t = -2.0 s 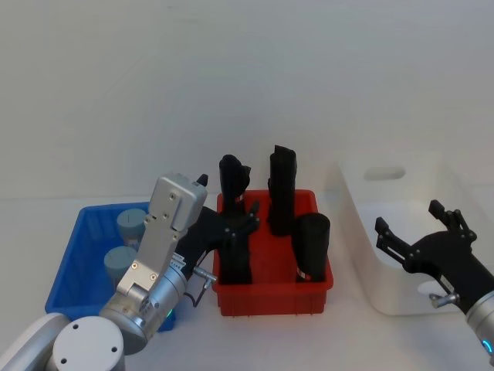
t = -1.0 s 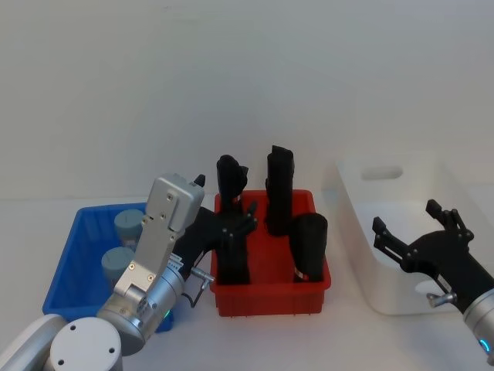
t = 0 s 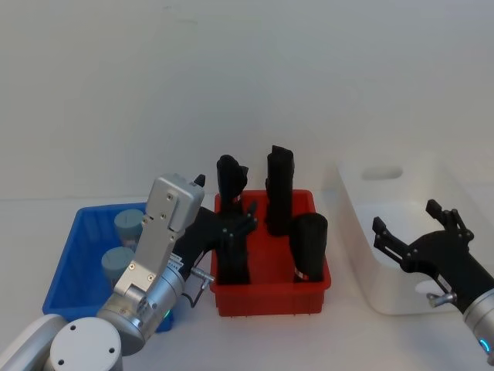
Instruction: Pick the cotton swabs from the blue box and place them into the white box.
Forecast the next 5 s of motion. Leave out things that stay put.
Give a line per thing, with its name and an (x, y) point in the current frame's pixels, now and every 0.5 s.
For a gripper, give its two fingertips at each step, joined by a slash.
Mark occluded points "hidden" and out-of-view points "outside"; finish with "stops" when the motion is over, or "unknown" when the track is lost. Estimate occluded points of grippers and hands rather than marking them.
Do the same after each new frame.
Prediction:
black roll with red label: (310, 247) (310, 247) (310, 247) (310, 247) (310, 247) (310, 247) (310, 247) (309, 247) (307, 247) (308, 236) (318, 207)
robot's right gripper: (378, 223)/(429, 207) (378, 223)/(429, 207) (378, 223)/(429, 207) (372, 223)/(422, 206) (342, 235)/(385, 214) (310, 249)/(348, 225) (290, 247)/(328, 222) (282, 243)/(317, 220) (286, 237)/(305, 225) (287, 231)/(305, 219) (298, 180)/(318, 169)

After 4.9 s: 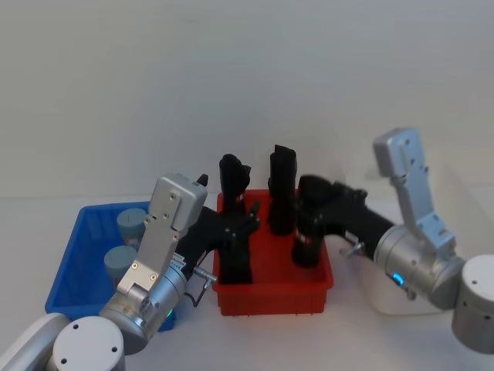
black roll with red label: (311, 221) (344, 149) (404, 124) (419, 149) (381, 220) (383, 225) (385, 227) stops
robot's left gripper: (202, 183)/(251, 207) (202, 183)/(251, 207) (202, 183)/(251, 207) (202, 183)/(251, 207) (202, 183)/(251, 207) (170, 180)/(220, 203) (95, 198)/(150, 215) (51, 217)/(108, 231) (88, 209)/(140, 227) (116, 218)/(161, 240) (113, 230)/(157, 251)
robot's right gripper: (293, 193)/(313, 182) (334, 121)/(357, 112) (395, 99)/(421, 91) (410, 124)/(437, 117) (397, 136)/(447, 125) (396, 139)/(448, 127) stops

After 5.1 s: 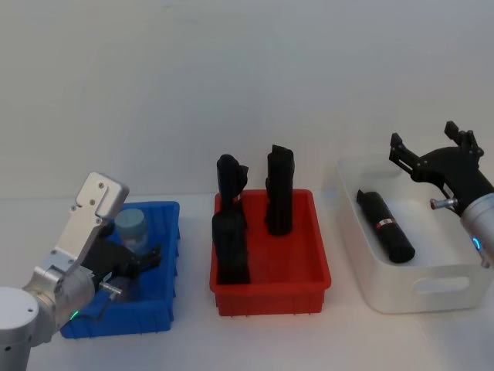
cotton swab jar with blue lid: (122, 274) (122, 274) (122, 274) (122, 274) (122, 273) (124, 273) (125, 272) (128, 265) (130, 258) (134, 224) (141, 202)
robot's left gripper: (112, 231)/(155, 252) (99, 241)/(143, 259) (96, 250)/(141, 263) (92, 258)/(137, 269) (95, 258)/(140, 268) (102, 259)/(146, 269) (111, 260)/(142, 267) (112, 261)/(141, 267) (118, 248)/(147, 255) (120, 200)/(151, 211) (128, 179)/(159, 192)
robot's right gripper: (396, 140)/(448, 128) (396, 140)/(448, 128) (396, 140)/(448, 128) (396, 140)/(448, 128) (396, 140)/(448, 128) (396, 140)/(448, 128) (396, 140)/(448, 128) (396, 140)/(448, 128) (396, 140)/(448, 128) (396, 140)/(448, 128) (383, 143)/(433, 129)

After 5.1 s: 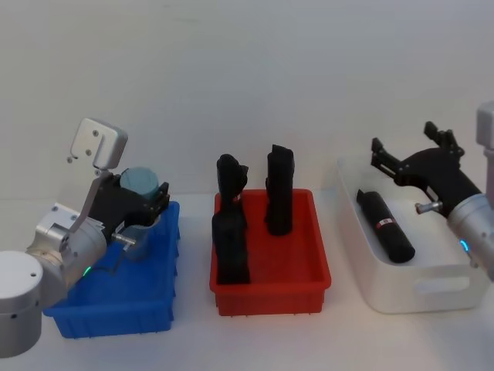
cotton swab jar with blue lid: (142, 198) (154, 190) (165, 183) (180, 169) (193, 164) (201, 166) (204, 168) (207, 171) (210, 175) (213, 176) (215, 177)
robot's left gripper: (131, 178)/(162, 191) (141, 178)/(172, 191) (152, 164)/(183, 179) (167, 146)/(199, 163) (186, 141)/(217, 160) (193, 143)/(224, 162) (196, 145)/(227, 164) (199, 148)/(230, 167) (204, 152)/(234, 172) stops
robot's right gripper: (375, 145)/(425, 129) (332, 159)/(377, 135) (285, 183)/(324, 151) (274, 193)/(311, 158) (271, 198)/(308, 160) (259, 207)/(294, 166) (243, 219)/(278, 177) (229, 221)/(264, 179) (217, 222)/(251, 180) (206, 218)/(241, 177) (198, 213)/(234, 173)

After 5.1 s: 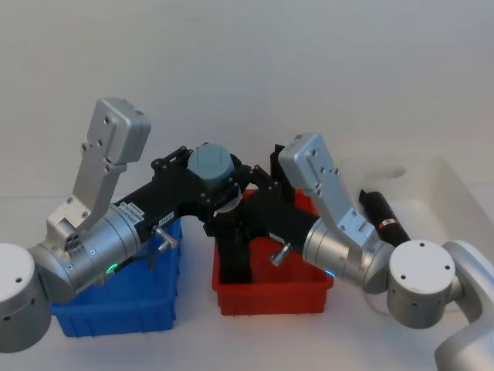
cotton swab jar with blue lid: (215, 178) (214, 177) (212, 177) (222, 178) (251, 177) (305, 172) (362, 165) (411, 162) (461, 158) (448, 183) (442, 272)
robot's left gripper: (206, 154)/(236, 175) (205, 154)/(235, 175) (204, 154)/(235, 176) (196, 150)/(241, 182) stops
robot's right gripper: (197, 213)/(233, 173) (200, 204)/(223, 178) (200, 203)/(222, 178) (204, 203)/(227, 179) (241, 200)/(265, 179) (291, 190)/(319, 175) (350, 184)/(380, 176) (410, 183)/(441, 182) (434, 172)/(464, 174) (411, 156)/(441, 157) (391, 149)/(437, 150)

